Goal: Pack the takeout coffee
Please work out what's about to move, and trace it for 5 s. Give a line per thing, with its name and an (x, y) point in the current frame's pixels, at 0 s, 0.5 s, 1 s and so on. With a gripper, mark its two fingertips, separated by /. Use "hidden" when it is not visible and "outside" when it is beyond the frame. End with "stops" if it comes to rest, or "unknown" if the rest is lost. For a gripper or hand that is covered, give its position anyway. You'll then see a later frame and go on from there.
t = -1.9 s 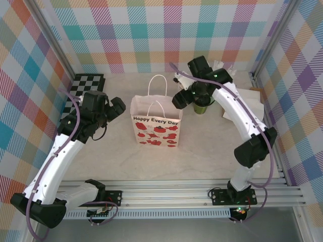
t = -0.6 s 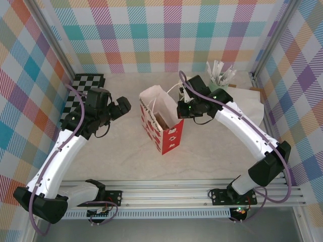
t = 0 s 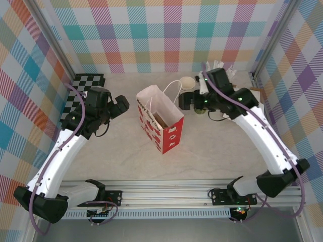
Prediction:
green coffee cup with black lid: (201, 104) (201, 104) (201, 104) (201, 104) (201, 104) (201, 111) (202, 128) (202, 136) stops
robot's left gripper: (106, 113)/(123, 103) (102, 112)/(120, 101) (99, 111)/(117, 100) (99, 112)/(116, 100) (99, 113)/(116, 102) (99, 115)/(116, 103) (101, 114)/(118, 103) stops
robot's right gripper: (182, 101)/(201, 100) (198, 103)/(215, 108) (197, 98)/(213, 101) (196, 97)/(212, 100) (196, 98)/(210, 101) (198, 103)/(211, 106) (197, 125)/(210, 127) (197, 131)/(214, 132) (195, 133)/(213, 131) stops

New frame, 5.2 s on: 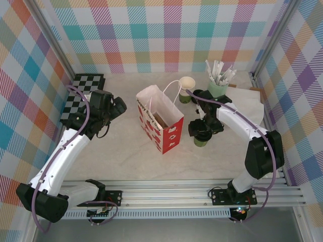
green coffee cup with black lid: (202, 137) (203, 137) (203, 138) (205, 138) (208, 137) (203, 120) (185, 101) (168, 110) (165, 116) stops
robot's left gripper: (102, 115)/(119, 104) (102, 115)/(119, 105) (102, 116)/(119, 105) (108, 114)/(125, 104) (114, 100)/(132, 92) (128, 90)/(144, 84) (137, 86)/(150, 84) (145, 91)/(157, 90) (135, 86)/(147, 87) (141, 91)/(153, 91) (133, 98)/(146, 95)
robot's right gripper: (194, 135)/(211, 132) (196, 136)/(214, 133) (196, 137)/(213, 134) (198, 138)/(214, 135) (200, 136)/(216, 134) (196, 121)/(213, 118) (182, 103)/(200, 96) (165, 111)/(182, 102) (157, 117)/(173, 109) (159, 118)/(174, 110) (159, 119)/(174, 112)

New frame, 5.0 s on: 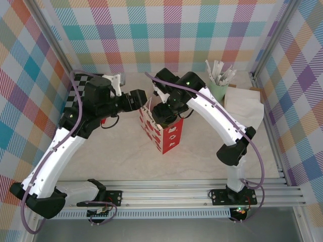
red and white paper bag: (160, 117) (160, 117) (160, 117) (160, 118) (161, 119) (162, 121) (167, 127) stops
green coffee cup with black lid: (165, 117) (165, 117) (164, 117) (163, 118) (163, 120) (164, 123) (171, 129) (173, 133) (173, 133) hidden hidden
robot's left gripper: (133, 98)/(146, 95) (145, 104)/(155, 103) (142, 110)/(142, 110) (138, 113)/(138, 113) (144, 111)/(144, 111) (149, 112)/(149, 112) (147, 115)/(156, 116) (129, 94)/(142, 93) (145, 96)/(153, 100) (148, 100)/(151, 101) (151, 100)/(151, 100)
robot's right gripper: (159, 119)/(174, 112) (159, 120)/(174, 112) (156, 118)/(171, 111) (158, 118)/(173, 112) (159, 121)/(174, 114) (155, 124)/(169, 117) (165, 133)/(179, 125) (165, 134)/(179, 126) (166, 135)/(179, 127) (167, 136)/(181, 128) (167, 138)/(181, 130)

